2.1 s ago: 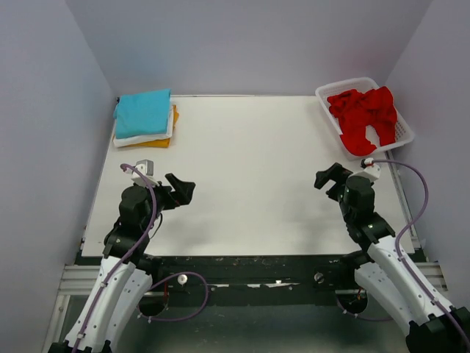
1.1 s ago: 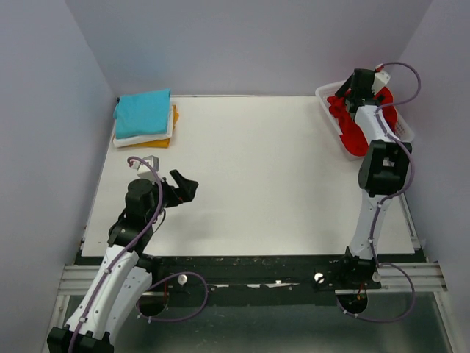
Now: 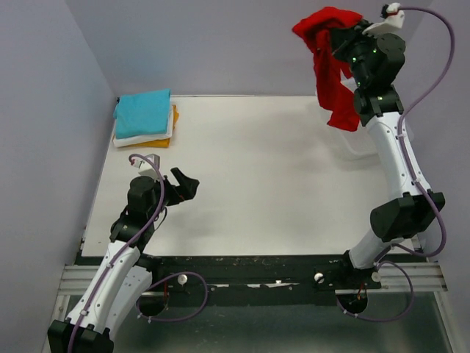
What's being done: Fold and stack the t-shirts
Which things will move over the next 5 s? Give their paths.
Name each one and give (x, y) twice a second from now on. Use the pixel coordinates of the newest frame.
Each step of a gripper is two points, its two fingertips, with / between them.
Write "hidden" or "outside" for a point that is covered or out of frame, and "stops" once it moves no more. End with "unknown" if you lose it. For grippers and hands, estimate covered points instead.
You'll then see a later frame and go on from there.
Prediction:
red t-shirt: (334, 63) (250, 131) (258, 182) (258, 182) (258, 182) (257, 182) (243, 178) (232, 158) (217, 119) (228, 83) (232, 144)
robot's left gripper: (176, 186)/(197, 180) (171, 190)/(192, 181) (191, 203)/(210, 195) (227, 209)/(237, 207) (232, 207)/(232, 207) (228, 203)/(229, 203) (191, 163)/(191, 163) (145, 110)/(145, 110) (148, 34)/(149, 33) (150, 62)/(151, 62) (173, 209)/(180, 205)
robot's right gripper: (329, 31)/(329, 32) (271, 114)/(275, 114) (292, 146)/(316, 152) (281, 162)/(303, 164) (270, 182)/(285, 167) (272, 172)/(273, 172) (309, 130)/(310, 130) (331, 79)/(331, 79) (314, 34)/(314, 34) (329, 53)/(329, 53) (293, 192)/(299, 190)

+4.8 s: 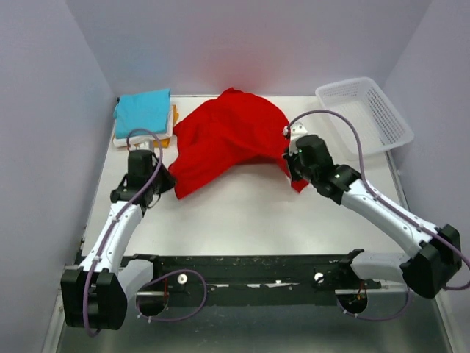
red t-shirt: (232, 136) (231, 161) (231, 161) (233, 160) (240, 155) (242, 150) (241, 149) (241, 149) (241, 149) (239, 149) (237, 148)
robot's left gripper: (175, 178)/(176, 178) (163, 199)/(182, 185) (201, 204)/(221, 196) (200, 210)/(219, 200) (197, 202)/(216, 190) (195, 197)/(214, 185) (186, 189)/(206, 177) (182, 220)/(197, 209) (200, 215)/(201, 215) (182, 204)/(183, 203) (182, 205)/(183, 204)
robot's right gripper: (289, 165)/(290, 164) (277, 183)/(302, 177) (295, 167)/(318, 175) (304, 180)/(312, 182) (324, 166)/(324, 166) (321, 148)/(322, 148) (304, 150)/(328, 152) (311, 170)/(334, 179) (309, 172)/(331, 182) (303, 185)/(321, 190) (294, 191)/(294, 191)

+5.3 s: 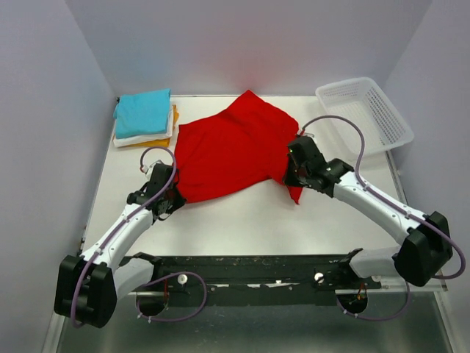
red t-shirt: (235, 148) (241, 156) (242, 156) (242, 157) (243, 149) (250, 131) (275, 140) (297, 174) (264, 191) (238, 195) (236, 186)
robot's left gripper: (182, 202)/(182, 202) (182, 201)/(182, 201) (183, 203)/(184, 203) (183, 205)/(183, 205) (183, 195)/(183, 195) (163, 126)/(163, 126) (114, 126)/(115, 126) (112, 147)/(112, 147) (164, 120)/(164, 120) (176, 125)/(177, 125) (178, 131)/(178, 131)
robot's right gripper: (284, 180)/(284, 180) (280, 204)/(302, 205) (282, 221)/(300, 223) (285, 222)/(288, 222) (297, 191)/(297, 191) (344, 84)/(344, 84) (436, 22)/(436, 22) outside (328, 74)/(328, 74) (295, 109)/(295, 109) (295, 117)/(295, 117)

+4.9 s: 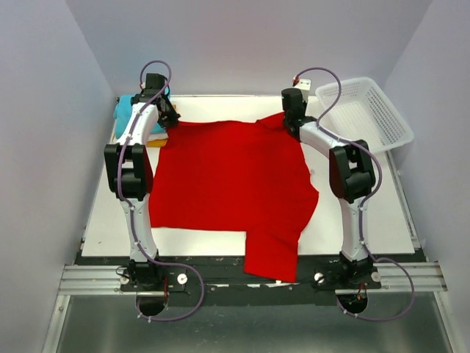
red t-shirt: (236, 185) (236, 190) (237, 197) stops
robot's left gripper: (176, 126)/(176, 125) (176, 141)/(176, 140) (167, 153)/(167, 153) (151, 166)/(172, 152) (170, 159)/(189, 146) (170, 165)/(189, 152) stops
robot's right gripper: (295, 113)/(295, 113) (305, 129)/(305, 129) (304, 169)/(304, 169) (297, 182)/(321, 188) (283, 144)/(301, 136) (291, 138)/(301, 134) (302, 138)/(302, 138) (293, 135)/(297, 134) (294, 142)/(297, 141) (305, 138)/(305, 138) (304, 130)/(304, 130)

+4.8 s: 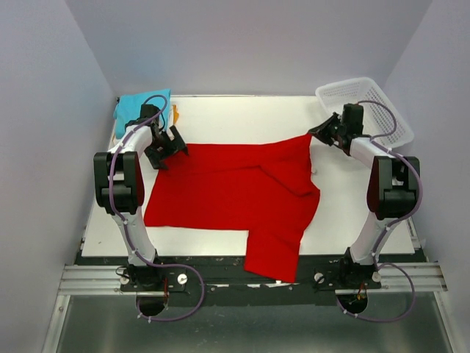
red t-shirt: (240, 196) (240, 196) (240, 196) (241, 196) (256, 191) (259, 190) (259, 190) (259, 190) (259, 190) (259, 190) (257, 184)
robot's left gripper: (168, 168)/(187, 155) (168, 168)/(187, 155) (167, 168)/(187, 155) (176, 160)/(195, 146) (193, 164)/(212, 151) (178, 159)/(199, 147) (165, 211)/(187, 197) (170, 225)/(179, 217) (177, 214)/(178, 214) stops
robot's right gripper: (309, 132)/(309, 132) (310, 128)/(311, 131) (309, 120)/(325, 134) (287, 163)/(305, 174) (305, 150)/(321, 164) (312, 136)/(331, 148) (296, 172)/(318, 177) (291, 184)/(314, 187) (264, 232)/(285, 222) (291, 266)/(306, 261) (299, 261)/(299, 261)

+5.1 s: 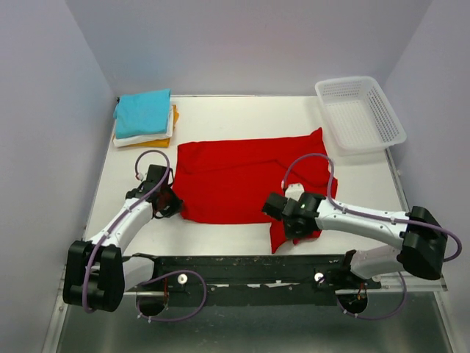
red t-shirt: (257, 183) (255, 172) (255, 166) (255, 165) (256, 164) (248, 163) (242, 177) (247, 171) (248, 171) (248, 173) (248, 176)
robot's left gripper: (181, 208)/(181, 208) (180, 186)/(181, 185) (179, 176)/(180, 175) (169, 185)/(186, 170) (183, 161)/(203, 147) (201, 176)/(221, 165) (233, 231)/(254, 226) (232, 218)/(255, 214) (215, 219)/(237, 212) (219, 233)/(241, 227) (208, 244)/(231, 240)
robot's right gripper: (294, 233)/(295, 233) (302, 157)/(302, 157) (305, 134)/(305, 134) (294, 129)/(312, 129) (281, 139)/(303, 143) (277, 152)/(297, 159) (251, 118)/(268, 121) (246, 110)/(262, 110) (238, 153)/(258, 152) (243, 183)/(261, 186) (245, 183)/(265, 185)

